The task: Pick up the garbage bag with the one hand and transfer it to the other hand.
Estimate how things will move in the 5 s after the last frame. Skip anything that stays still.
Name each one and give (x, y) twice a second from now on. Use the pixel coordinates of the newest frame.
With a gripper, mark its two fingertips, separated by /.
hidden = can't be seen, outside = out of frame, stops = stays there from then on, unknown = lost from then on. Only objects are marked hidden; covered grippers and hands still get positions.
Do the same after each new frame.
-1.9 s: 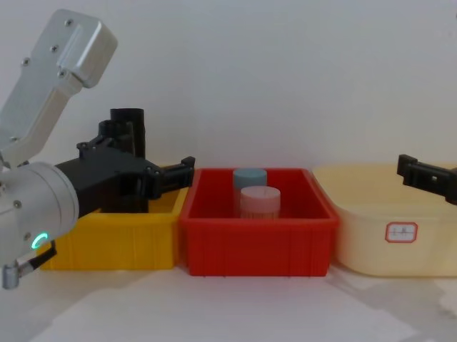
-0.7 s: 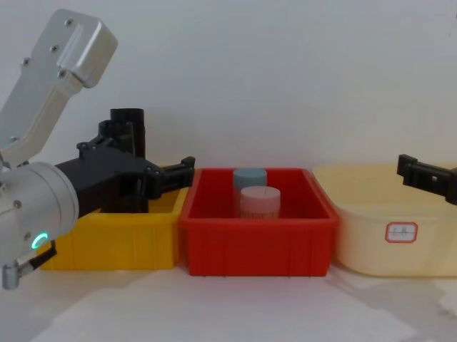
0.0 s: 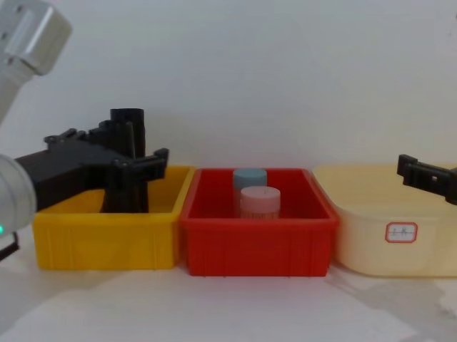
black garbage bag roll: (120, 185) (120, 185) (120, 185) (120, 185) (122, 182) (127, 174) (140, 147) (176, 85) (215, 65) (245, 73) (268, 79)
robot's left gripper: (108, 132)/(167, 155) (68, 133)/(124, 151) (66, 134)/(120, 149) (88, 135)/(140, 148) (106, 135)/(150, 146) (119, 136)/(145, 143) (132, 106)/(153, 111) (161, 25)/(181, 27) outside (237, 14)/(257, 13) (257, 24)/(278, 23)
robot's right gripper: (401, 163)/outside (401, 163)/outside (401, 163)/outside (401, 163)/outside (401, 163)/outside (401, 163)/outside (387, 127)/(446, 115) (361, 56)/(413, 43) (335, 49)/(380, 34) (325, 78)/(370, 54) (307, 90)/(357, 62)

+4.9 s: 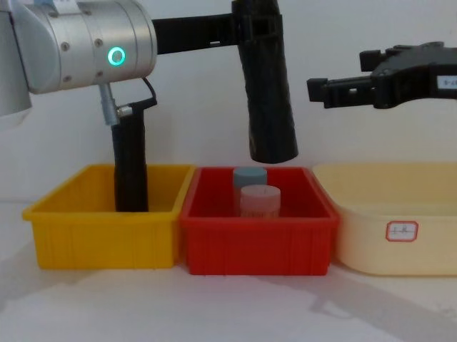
black garbage bag roll: (265, 79) (278, 81) (292, 81) (306, 81) (314, 82) (322, 85) (322, 86) (315, 86) (321, 89) (351, 85) (382, 90)
robot's left gripper: (254, 23)/(275, 22) (267, 25)/(289, 22) (284, 23)/(307, 21) (293, 26)/(317, 22) (298, 26)/(322, 22) (306, 29)/(330, 25) (306, 30)/(331, 26) (305, 29)/(331, 24) (293, 30)/(346, 22) (265, 17)/(326, 2) (203, 15)/outside
robot's right gripper: (311, 88)/(360, 60) (289, 100)/(339, 72) (285, 105)/(335, 79) (297, 102)/(348, 77) (292, 107)/(343, 83) (278, 103)/(329, 80) (276, 101)/(321, 80) (282, 97)/(311, 84) (290, 98)/(319, 85) (315, 94)/(342, 80) (355, 91)/(380, 77)

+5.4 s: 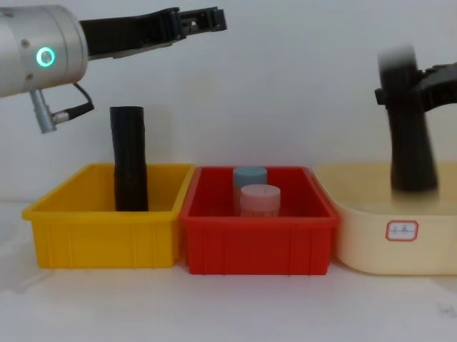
black garbage bag roll: (407, 125) (424, 160) (442, 196) (452, 217) stops
pink-lidded toothpick jar: (260, 220) (260, 220) (260, 220) (260, 220) (260, 220) (260, 220) (260, 220) (260, 220) (260, 220) (261, 220) (260, 206)
robot's left gripper: (167, 33)/(220, 19) (151, 41)/(203, 28) (146, 43)/(198, 30) (129, 59)/(181, 48) (88, 91)/(141, 84) (75, 102)/(128, 96) (71, 105)/(124, 99) stops
robot's right gripper: (379, 95)/(406, 78) (385, 101)/(425, 76) (388, 102)/(428, 76) (361, 109)/(399, 82) (305, 128)/(337, 103) (268, 139)/(300, 116) (248, 168)/(278, 145) (241, 182)/(271, 159) (238, 194)/(267, 172) (238, 203)/(262, 184) (239, 196)/(258, 182)

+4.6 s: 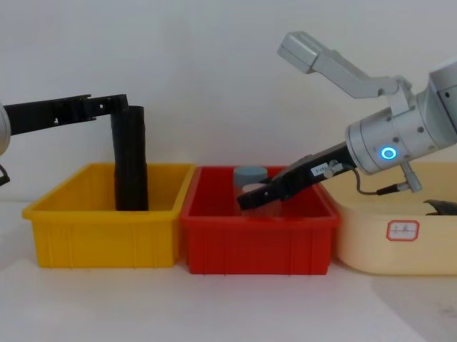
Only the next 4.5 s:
pink-lidded toothpick jar: (261, 219) (260, 203) (280, 133) (331, 95) (387, 183) (399, 200) stops
robot's right gripper: (238, 203)/(260, 185) (239, 189)/(258, 175) (257, 119)/(278, 106) (310, 75)/(334, 64) (337, 80)/(375, 65) (332, 70)/(372, 55) (287, 65)/(331, 56) (246, 73)/(296, 68) (235, 73)/(286, 71) (232, 73)/(283, 71)

